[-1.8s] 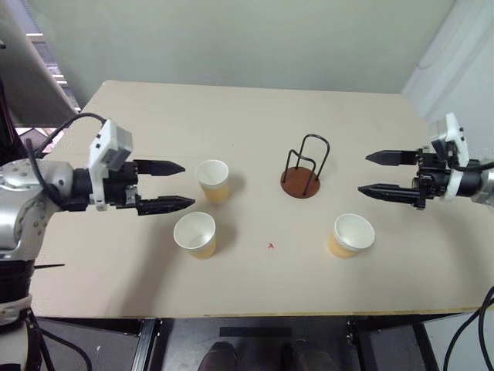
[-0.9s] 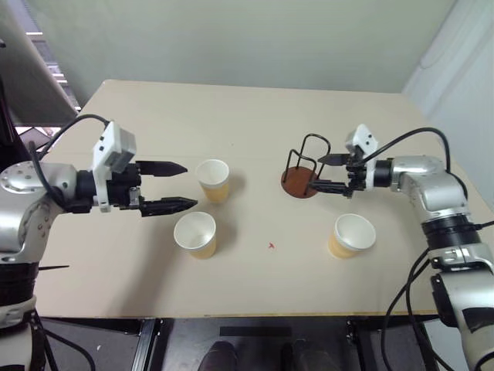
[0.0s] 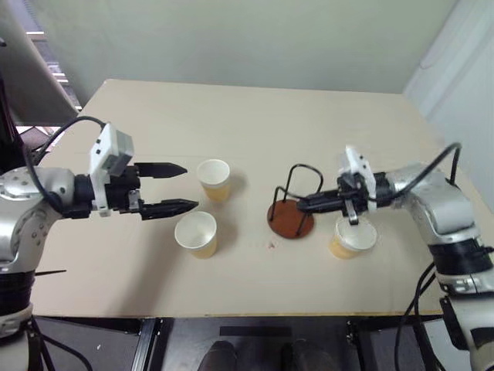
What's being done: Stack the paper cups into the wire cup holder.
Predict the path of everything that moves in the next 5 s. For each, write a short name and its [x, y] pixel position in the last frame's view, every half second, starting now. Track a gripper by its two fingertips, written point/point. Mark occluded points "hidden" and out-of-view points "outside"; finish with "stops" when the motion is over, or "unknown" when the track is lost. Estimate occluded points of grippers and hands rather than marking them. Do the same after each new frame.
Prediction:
wire cup holder with wooden base: [293, 206] [271, 240] [272, 239] [272, 238] [274, 238] [274, 238] [272, 237] [272, 237] [272, 237] [272, 239] [271, 242]
yellow and white paper cup: [353, 237] [352, 237] [352, 237] [352, 237] [354, 237] [354, 237] [352, 237] [344, 205] [315, 173] [288, 203] [284, 213]
left gripper: [188, 171]/[199, 203] [199, 196]/[202, 232] [205, 206]/[204, 244] [211, 216]/[207, 257] [216, 219]/[210, 260] [215, 217]/[211, 258] [211, 213]/[214, 253] [209, 207]/[216, 247] [204, 204]/[211, 245] [194, 199]/[202, 241] [186, 196]/[194, 237]
right gripper: [297, 202]/[297, 207] [277, 243]/[279, 250] [277, 238]/[283, 254] [277, 234]/[288, 258] [320, 212]/[332, 250] [345, 214]/[356, 255] [348, 233]/[351, 262] [351, 207]/[342, 223] [328, 174]/[316, 194] [299, 205]/[292, 224] [292, 215]/[286, 232]

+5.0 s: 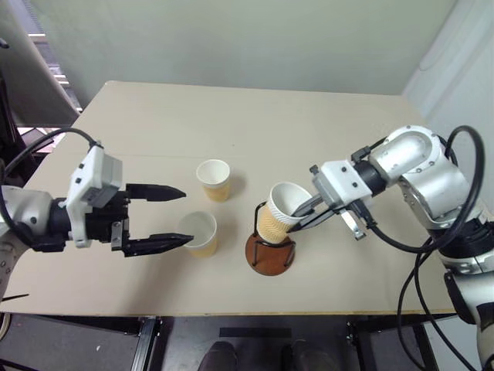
wire cup holder with wooden base: [271, 242] [272, 241] [272, 241] [272, 241] [274, 241] [278, 241] [282, 241] stops
yellow and white paper cup: [284, 213] [274, 240] [274, 240] [274, 240] [276, 240] [280, 240] [285, 240] stops
yellow and white paper cup: [198, 235] [198, 235] [198, 235] [198, 235] [198, 232] [233, 222] [275, 211] [284, 214] [286, 226] [287, 233] [286, 233]
yellow and white paper cup: [215, 181] [215, 181] [215, 181] [215, 181] [217, 180] [221, 180] stops
left gripper: [186, 196]/[194, 237] [187, 196]/[194, 237] [189, 196]/[197, 230] [198, 207]/[203, 225] [203, 209]/[207, 217] [243, 199]/[245, 206] [293, 188]/[292, 194] [303, 192]/[302, 200] [309, 190]/[295, 216] [265, 162]/[255, 197] [231, 161]/[227, 192]
right gripper: [292, 215]/[286, 232] [278, 209]/[296, 243] [360, 169]/[375, 223] [380, 163]/[390, 223] [377, 163]/[385, 222] [374, 164]/[379, 222] [370, 166]/[373, 223] [371, 170]/[373, 227] stops

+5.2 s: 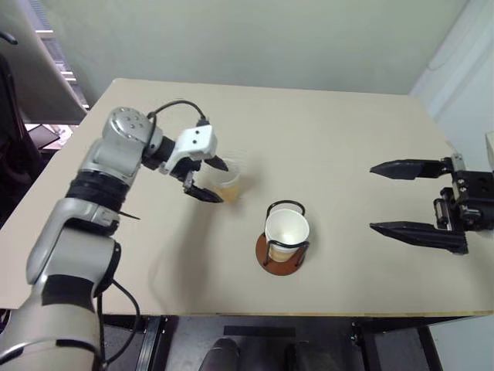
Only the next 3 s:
yellow and white paper cup: [225, 181] [225, 182] [282, 145] [286, 184] [282, 205] [285, 224] [282, 227]
left gripper: [228, 171]/[224, 201] [227, 185]/[228, 192] [276, 147]/[279, 158] [278, 185]/[281, 197] [275, 207]/[275, 218] [289, 207]/[264, 241] [228, 184]/[216, 220]
right gripper: [369, 170]/[369, 225] [368, 171]/[367, 226] [371, 170]/[370, 225] [379, 169]/[376, 225] [379, 171]/[375, 227] [378, 172]/[375, 228] [382, 175]/[380, 222]

